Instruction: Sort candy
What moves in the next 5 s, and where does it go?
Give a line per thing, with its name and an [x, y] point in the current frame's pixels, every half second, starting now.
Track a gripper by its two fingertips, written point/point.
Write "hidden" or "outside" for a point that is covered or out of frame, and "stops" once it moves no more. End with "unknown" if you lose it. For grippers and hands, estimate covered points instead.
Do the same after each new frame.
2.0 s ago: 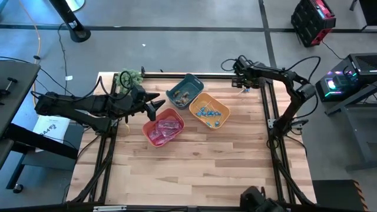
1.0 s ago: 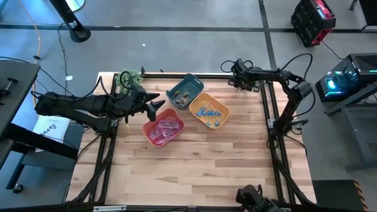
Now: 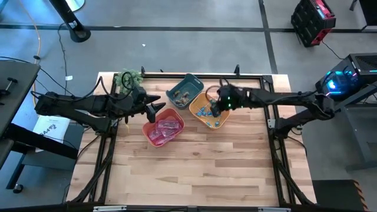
teal basket of brown candy: [185, 91] [185, 91] [185, 91] [185, 91] [185, 91] [185, 91] [185, 91] [185, 91] [185, 91] [185, 94] [188, 104]
yellow basket of lollipops: [210, 111] [210, 111] [210, 111] [210, 111] [210, 111] [210, 111] [210, 111] [210, 111] [210, 111] [211, 112] [217, 115]
robot's left gripper: [161, 97]/[166, 103] [161, 108]/[165, 115] [148, 154]/[148, 154] [148, 147]/[148, 147] [166, 152]/[166, 152] [147, 123]/[147, 123] [143, 123]/[143, 123] [141, 130]/[141, 130] [136, 123]/[136, 123] [137, 118]/[137, 118] [137, 118]/[137, 118]
robot's right gripper: [212, 105]/[213, 105] [209, 107]/[215, 103] [209, 110]/[214, 106] [203, 115]/[207, 110] [188, 125]/[192, 121] [187, 128]/[189, 127] [180, 128]/[180, 128] [173, 125]/[173, 125] [174, 110]/[174, 110] [180, 100]/[180, 100] [192, 112]/[192, 112]

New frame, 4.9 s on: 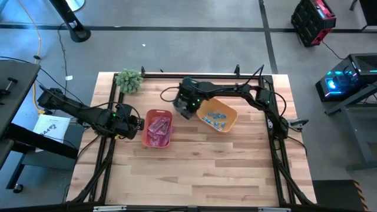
blue lollipop: [217, 115] [219, 118] [222, 120] [223, 120] [222, 120] [222, 120] hidden hidden hidden [224, 126] [213, 126]
teal basket of brown candy: [188, 102] [188, 112] [187, 121] [187, 124] stops
yellow basket of lollipops: [217, 115] [219, 116] [222, 118] [222, 118] [222, 118] [222, 118] [223, 120] [223, 122] [224, 124] [224, 125] [213, 127]
robot's right gripper: [190, 110]/[190, 110] [189, 126]/[189, 126] [189, 141]/[189, 141] [191, 145]/[191, 145] [196, 114]/[196, 114] [231, 119]/[231, 119] [234, 134]/[234, 134] [223, 145]/[223, 145] [230, 120]/[230, 120] [243, 123]/[243, 123] [230, 137]/[230, 137]

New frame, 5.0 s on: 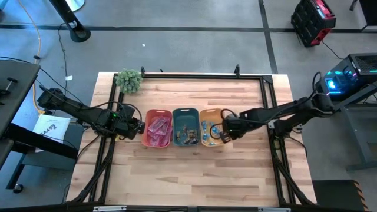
blue lollipop: [213, 126] [211, 127] [211, 127] [213, 126] [218, 126] [221, 126] [224, 126] stops
pink basket of pink candy: [157, 128] [157, 128] [157, 128] [160, 128] [165, 128] [168, 128] [171, 128] stops
teal basket of brown candy: [186, 127] [184, 125] [184, 125] [187, 125] [192, 124] [195, 124] [198, 124] stops
yellow basket of lollipops: [213, 127] [211, 128] [211, 128] [213, 128] [219, 128] [221, 127] [224, 127] stops
robot's left gripper: [139, 120]/[139, 120] [144, 122]/[144, 122] [142, 129]/[142, 129] [144, 132]/[144, 132] [158, 133]/[158, 133] [159, 129]/[159, 129] [171, 115]/[171, 115] [156, 117]/[156, 117] [157, 123]/[157, 123] stops
robot's right gripper: [230, 137]/[230, 137] [230, 137]/[230, 137] [231, 131]/[231, 131] [234, 130]/[234, 130] [238, 128]/[238, 128] [249, 124]/[249, 124] [243, 123]/[243, 123] [243, 124]/[243, 124] [243, 129]/[243, 129] [235, 124]/[235, 124] [240, 125]/[240, 125]

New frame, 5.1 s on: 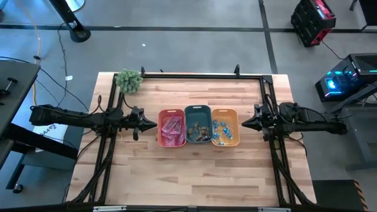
robot's left gripper: [157, 126]/[157, 126] [157, 126]/[157, 126] [157, 126]/[157, 126] [157, 126]/[157, 126] [153, 127]/[153, 127] [149, 118]/[149, 118] stops

